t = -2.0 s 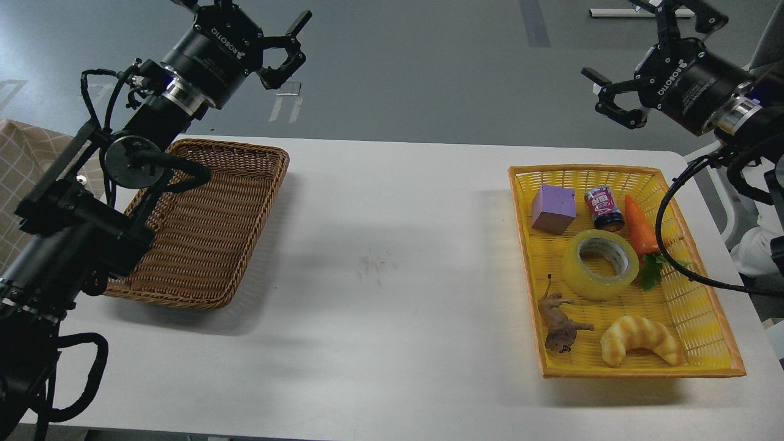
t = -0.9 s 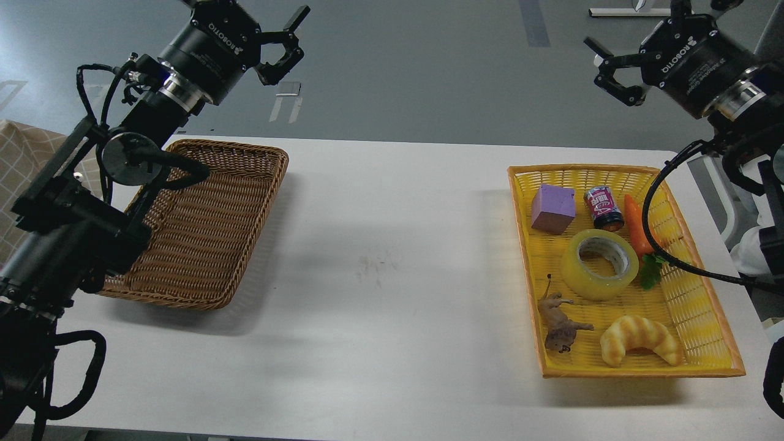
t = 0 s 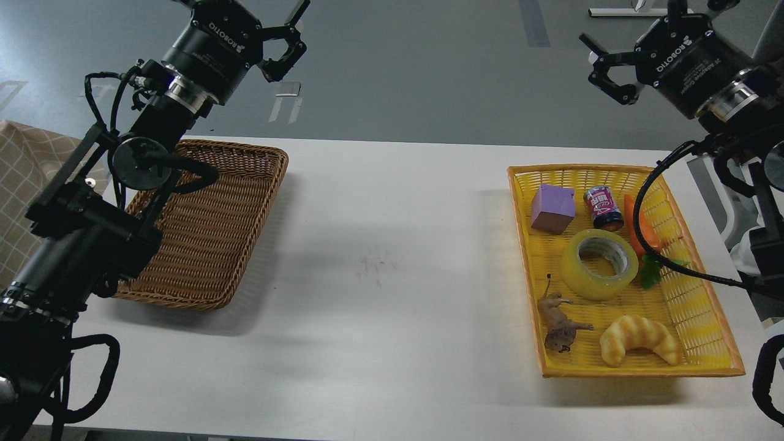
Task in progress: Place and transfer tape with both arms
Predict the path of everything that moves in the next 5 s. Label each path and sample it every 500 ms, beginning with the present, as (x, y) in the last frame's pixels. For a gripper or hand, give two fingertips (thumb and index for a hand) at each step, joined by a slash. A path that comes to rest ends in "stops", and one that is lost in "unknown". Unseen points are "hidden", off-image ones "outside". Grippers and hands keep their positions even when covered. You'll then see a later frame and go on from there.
robot's left gripper: outside outside/(313, 20) outside/(308, 18) outside/(304, 25) outside/(295, 24) outside/(292, 23) outside/(294, 25) stops
robot's right gripper: outside/(586, 33) outside/(585, 37) (634, 8)/(589, 73) (652, 54)/(651, 112) (690, 41)/(715, 86) (693, 93)/(722, 134) (683, 151)/(714, 188) (645, 194)/(693, 209) (613, 222)/(664, 222) (611, 241)/(659, 241) (612, 251)/(645, 252)

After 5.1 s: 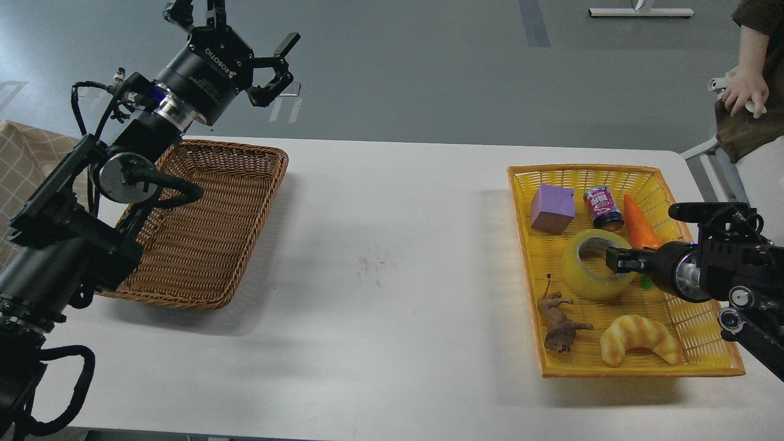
yellow tape roll: (600, 263) (599, 266) (592, 213) (548, 139) (451, 166) (404, 214) (387, 240) (407, 249) (410, 256) stops
human hand: (723, 99)/(733, 114) (723, 99)/(733, 114) (723, 99)/(732, 114) (722, 99)/(732, 114) (723, 100)/(733, 115) (723, 100)/(733, 115) (720, 100)/(730, 114) (710, 94)/(716, 105) (695, 88)/(704, 100) (683, 81)/(692, 94) (677, 77)/(686, 91)
robot's right gripper: (611, 252)/(644, 253) (623, 262)/(623, 262) (630, 218)/(630, 218) (592, 128)/(592, 128) (470, 158)/(470, 158) (417, 207)/(417, 207) (410, 229)/(410, 229) (429, 235)/(429, 235) (434, 242)/(434, 242) (412, 231)/(440, 221) (467, 99)/(517, 97)

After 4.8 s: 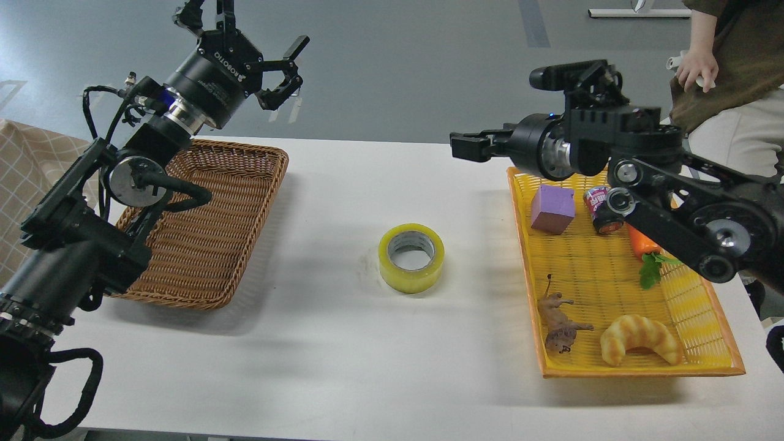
robot's left gripper: outside/(305, 36) outside/(301, 38) outside/(303, 39) outside/(308, 53) outside/(312, 58) (333, 41)/(324, 85) (390, 155)/(353, 153) (385, 199)/(346, 176) (417, 224)/(379, 197) (413, 234)/(376, 210) (411, 244)/(374, 223)
robot's right gripper: (450, 149)/(498, 140) outside/(573, 36) outside outside/(571, 25) outside/(577, 41) (666, 39)/(605, 91) (705, 70)/(639, 115) (706, 84)/(642, 127) (701, 94)/(639, 136) (700, 100)/(638, 141) (699, 106)/(638, 146)

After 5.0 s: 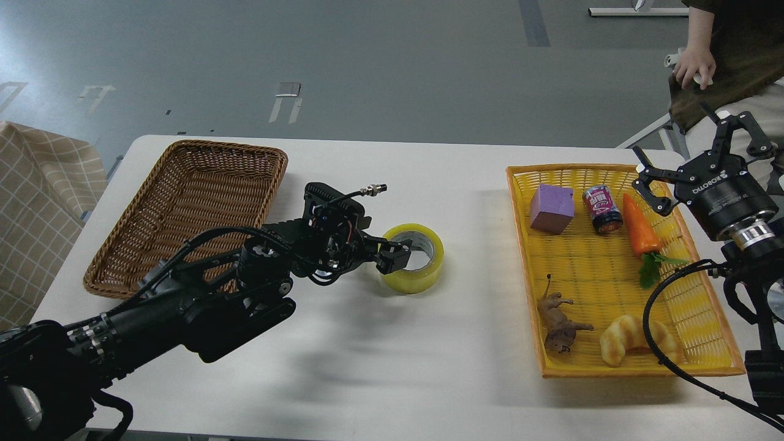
yellow tape roll: (412, 257) (408, 258) (391, 237) (352, 165) (269, 149) (216, 191) (199, 217) stops
robot's left gripper: (411, 245)/(374, 224) (390, 247)/(376, 239) (389, 233)/(376, 225) (345, 149)/(331, 144) (247, 132)/(232, 127) (200, 183)/(186, 177) (185, 211)/(171, 204) (186, 199)/(172, 193) (218, 129)/(182, 130) outside/(271, 21) outside/(304, 10)
robot's right gripper: (699, 106)/(638, 146) (699, 106)/(638, 146) (698, 108)/(637, 148) (697, 109)/(636, 149) (696, 110)/(635, 149) (686, 116)/(627, 155) (685, 117)/(627, 156) (682, 121)/(624, 159) (684, 116)/(626, 155) (685, 61)/(625, 105) (636, 24)/(584, 75)

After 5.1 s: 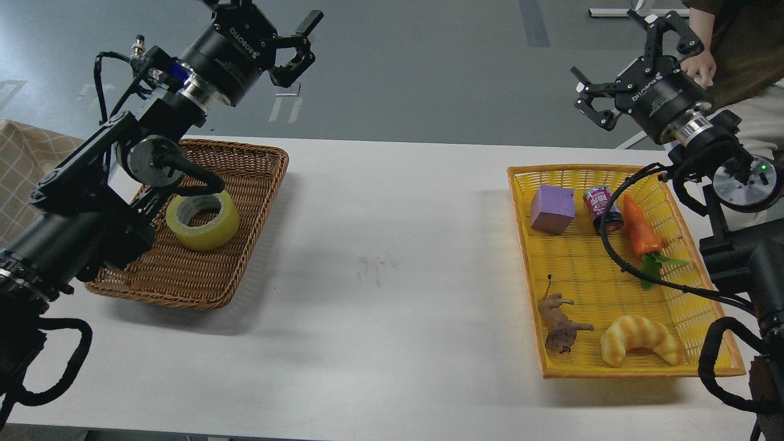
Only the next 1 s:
robot's left gripper: outside/(314, 11) outside/(351, 23) outside/(352, 39)
robot's right gripper: (631, 17)/(579, 69) (603, 19)/(555, 72) (592, 19)/(544, 73)

